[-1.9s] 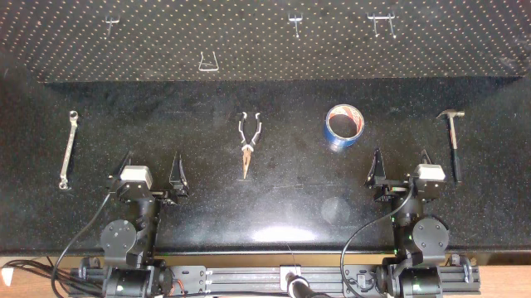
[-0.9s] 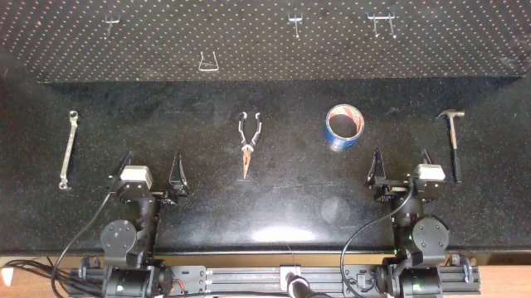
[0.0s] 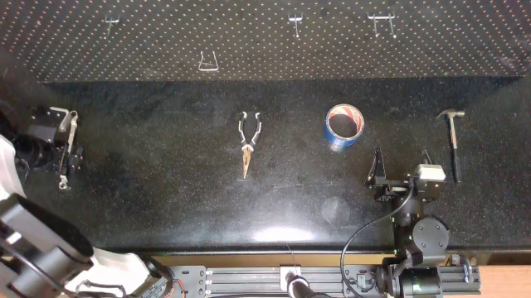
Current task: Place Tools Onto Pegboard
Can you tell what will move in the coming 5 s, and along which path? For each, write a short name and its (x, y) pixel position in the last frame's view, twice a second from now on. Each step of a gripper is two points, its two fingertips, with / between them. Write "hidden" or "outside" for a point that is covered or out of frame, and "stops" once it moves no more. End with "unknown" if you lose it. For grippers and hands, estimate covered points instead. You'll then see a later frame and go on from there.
silver wrench: (69, 150) (69, 150) (67, 148) (71, 133) (128, 108) (111, 90) (113, 84) (115, 77) (117, 76) (113, 68) (126, 48)
left gripper: (58, 150)/(84, 152) (61, 152)/(82, 154) (64, 149)/(70, 150) (68, 136)/(75, 135) (125, 111)/(133, 110) (109, 93)/(117, 92) (111, 88)/(118, 86) (112, 82)/(120, 81) (114, 80)/(122, 79) (110, 71)/(118, 70) (104, 67)/(139, 65)

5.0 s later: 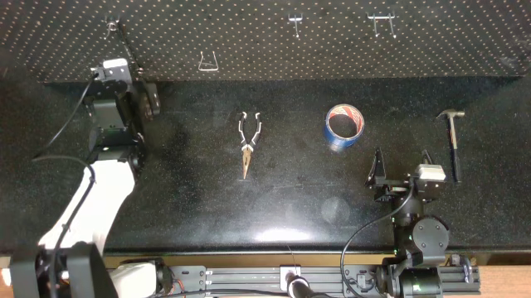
needle-nose pliers: (248, 143) (248, 143) (248, 143) (248, 143) (248, 143) (248, 143) (249, 143) (220, 103) (190, 83) (187, 69) (192, 69)
left gripper: (104, 67)/(139, 65) (185, 106)/(219, 107) (233, 131)/(267, 134) (234, 135)/(267, 137) (235, 135)/(265, 137) (235, 135)/(263, 137) (240, 135)/(259, 136) (210, 97)/(228, 95) (170, 68)/(203, 59) (167, 50)/(202, 41) (172, 50)/(205, 41)

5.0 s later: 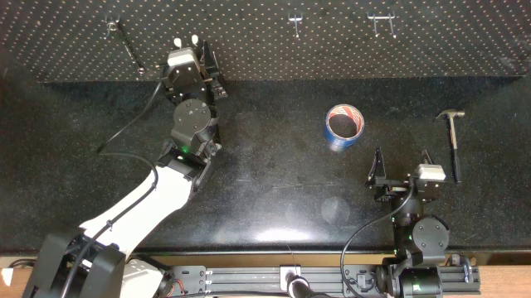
needle-nose pliers: (192, 69) (190, 55) (200, 58) (208, 58) stops
left gripper: (172, 50)/(205, 41) (170, 36)/(204, 26) (181, 40)/(213, 31) (180, 43)/(222, 35) (155, 90)/(206, 91) (142, 134)/(192, 141) (148, 147)/(194, 154) stops
right gripper: (378, 148)/(425, 149) (378, 148)/(425, 149) (378, 148)/(425, 149) (378, 148)/(425, 149) (378, 148)/(425, 149) (378, 148)/(425, 149) (378, 148)/(425, 149) (378, 152)/(424, 156) (339, 136)/(379, 143) (312, 122)/(349, 128) (315, 121)/(352, 126)

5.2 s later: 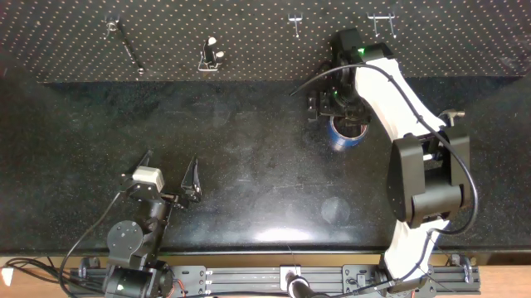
blue tape roll: (348, 126) (345, 127) (322, 91) (294, 54) (283, 40) (283, 30) (282, 20) (287, 24) (292, 30) (294, 34) (295, 35)
right gripper: (317, 122)/(353, 126) (323, 129)/(336, 130) (305, 100)/(311, 99) (275, 58)/(282, 56) (262, 37)/(270, 36) (262, 26)/(269, 26) (261, 16)/(268, 16) (257, 18)/(284, 13) (316, 66)/(351, 62) (414, 137)/(447, 141) (435, 149)/(467, 151)

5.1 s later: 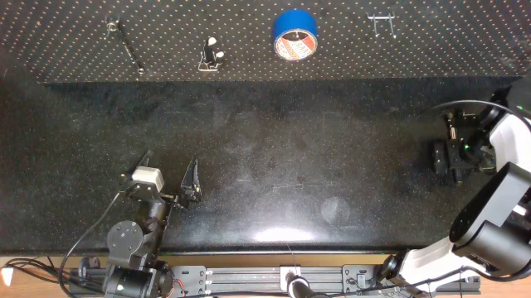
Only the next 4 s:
claw hammer: (453, 142) (454, 143) (428, 115) (386, 68) (383, 57) (380, 46) (378, 40) stops
right gripper: (435, 148)/(467, 150) (444, 144)/(464, 145) (424, 120)/(431, 120) (379, 94)/(391, 93) (370, 120)/(394, 116) (362, 145)/(397, 138) (357, 159)/(399, 151) (357, 158)/(400, 148) (358, 156)/(401, 147)

